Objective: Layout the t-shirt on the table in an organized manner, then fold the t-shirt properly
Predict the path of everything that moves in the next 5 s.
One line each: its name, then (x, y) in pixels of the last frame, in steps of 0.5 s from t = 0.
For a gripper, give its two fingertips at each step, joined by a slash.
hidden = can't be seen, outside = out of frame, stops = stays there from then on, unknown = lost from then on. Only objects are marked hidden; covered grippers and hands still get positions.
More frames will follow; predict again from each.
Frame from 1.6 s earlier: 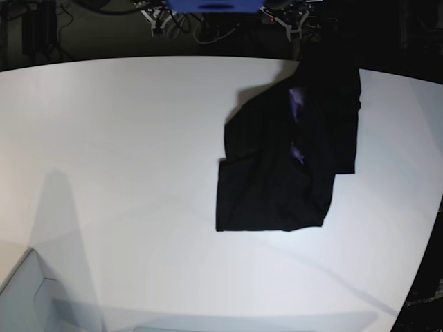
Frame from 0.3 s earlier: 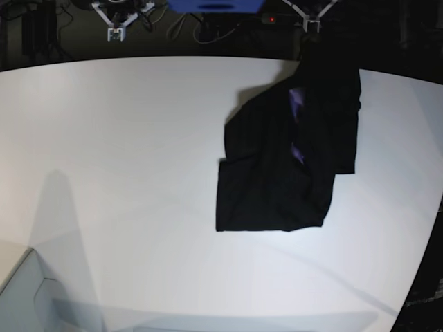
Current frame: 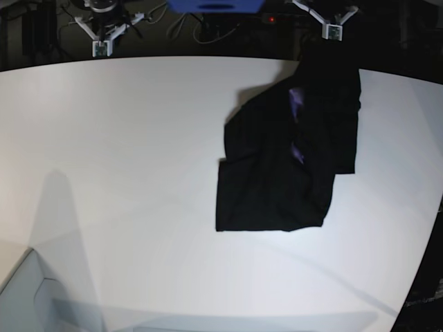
black t-shirt: (291, 147) (291, 147) (291, 147) (291, 147) (291, 147) (291, 147) (284, 158) (284, 192) (204, 178) (184, 158) (184, 158)
robot's left gripper: (313, 33)/(313, 33) (324, 47)/(324, 46) (344, 54)/(344, 54) (354, 102)/(325, 103) (327, 132)/(298, 133) (325, 115)/(297, 117) (314, 171)/(311, 171) (323, 261)/(320, 261) (137, 201)/(127, 193) (265, 238)/(212, 226) (323, 200)/(283, 207)
robot's right gripper: (116, 45)/(115, 45) (111, 88)/(110, 88) (179, 115)/(178, 115) (193, 109)/(175, 112) (192, 107)/(172, 110) (192, 107)/(172, 109) (191, 104)/(172, 106) (179, 106)/(159, 109) (124, 110)/(106, 109) (105, 106)/(87, 104) (116, 113)/(98, 111)

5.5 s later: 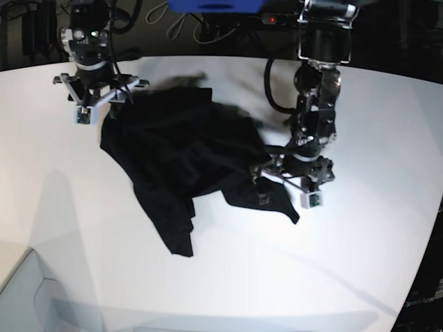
black t-shirt: (184, 158) (199, 158) (238, 153) (242, 148) (225, 156) (208, 164) (206, 159) (205, 158) (205, 158) (205, 158) (216, 158)
robot's left gripper: (301, 197)/(262, 204) (304, 205)/(303, 206) (348, 179)/(347, 180) (352, 163)/(351, 163) (350, 161)/(350, 161) (384, 142)/(384, 142) (369, 132)/(366, 137) (400, 140)/(390, 158) (366, 180)/(347, 194) (348, 175)/(323, 181) (326, 160)/(309, 161)
robot's right gripper: (117, 116)/(99, 114) (115, 150)/(96, 147) (208, 178)/(190, 184) (216, 188)/(199, 195) (198, 184)/(187, 188) (92, 210)/(90, 208) (106, 188)/(92, 178) (111, 168)/(89, 159) (131, 150)/(108, 142) stops

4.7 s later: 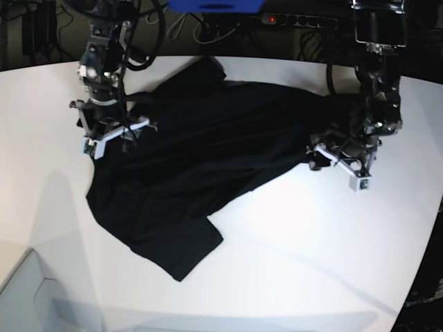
black t-shirt: (205, 158) (224, 158) (243, 158) (253, 154) (258, 151) (258, 152) (258, 155) (258, 155) (255, 161) (237, 172) (215, 178)
robot's left gripper: (337, 168)/(312, 169) (329, 160)/(328, 161) (398, 202)/(396, 203) (425, 138)/(413, 156) (399, 166)/(380, 189) (376, 197)/(348, 213) (375, 264)/(345, 278) (408, 211)/(380, 229) (424, 157)/(395, 175) (405, 152)/(375, 169) (372, 170)/(340, 185)
robot's right gripper: (130, 150)/(107, 143) (130, 152)/(108, 145) (154, 146)/(132, 143) (144, 151)/(120, 148) (172, 146)/(147, 146) (178, 135)/(153, 137) (169, 133)/(143, 135) (167, 210)/(142, 213) (163, 224)/(142, 227) (110, 234)/(89, 232) (104, 228)/(81, 221)

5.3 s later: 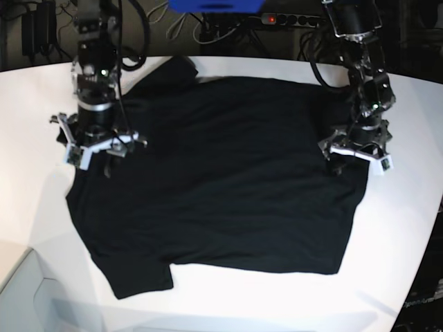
black t-shirt: (215, 178) (216, 179) (216, 179) (217, 181) (229, 184) (242, 187) (244, 189) (244, 189) (238, 186) (228, 181) (218, 186)
robot's left gripper: (360, 158)/(331, 172) (365, 165)/(336, 179) (366, 163)/(337, 177) (366, 156)/(337, 170) (367, 149)/(337, 162) (369, 143)/(338, 156) (369, 143)/(339, 156) (369, 143)/(339, 156) (369, 143)/(340, 157) (372, 148)/(343, 162) (373, 148)/(343, 161)
robot's right gripper: (109, 177)/(84, 169) (155, 107)/(130, 103) (147, 107)/(124, 101) (142, 134)/(139, 134) (204, 171)/(202, 172) (248, 142)/(224, 163) (178, 157)/(148, 172) (177, 137)/(148, 152) (159, 149)/(153, 152) (98, 160)/(96, 160) (69, 166)/(67, 166)

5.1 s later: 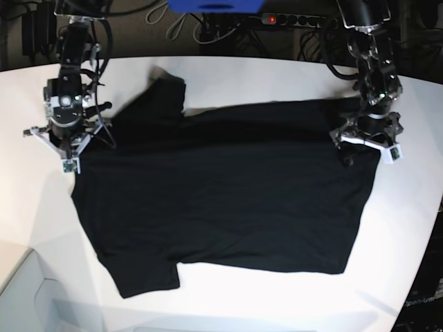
black t-shirt: (216, 187) (216, 185) (216, 182) (216, 182) (216, 181) (216, 181) (218, 184) (225, 188) stops
robot's right gripper: (70, 153)/(68, 153) (58, 151)/(44, 150) (106, 105)/(88, 109) (142, 103)/(111, 111) (152, 88)/(123, 95) (146, 97)/(144, 97) (142, 126)/(140, 127) (198, 148)/(187, 157) (230, 187)/(213, 202) (164, 134)/(146, 144) (186, 112)/(167, 122)

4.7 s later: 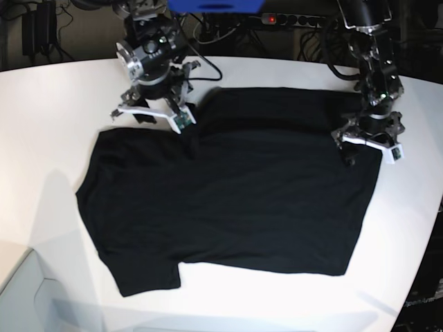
black t-shirt: (227, 189) (227, 189) (227, 189) (227, 189) (227, 189) (224, 184) (232, 181) (235, 179) stops
robot's left gripper: (374, 149)/(345, 162) (374, 148)/(345, 162) (374, 148)/(345, 161) (374, 148)/(345, 161) (374, 147)/(345, 160) (374, 150)/(345, 163) (381, 153)/(352, 165) (399, 155)/(369, 167) stops
robot's right gripper: (172, 112)/(154, 122) (188, 121)/(170, 131) (189, 136)/(171, 147) (207, 141)/(190, 152) (196, 146)/(195, 147) (130, 112)/(129, 113) (138, 84)/(137, 84) (215, 77)/(214, 78) (209, 62)/(208, 64) (182, 57)/(165, 75) (153, 106)/(134, 121)

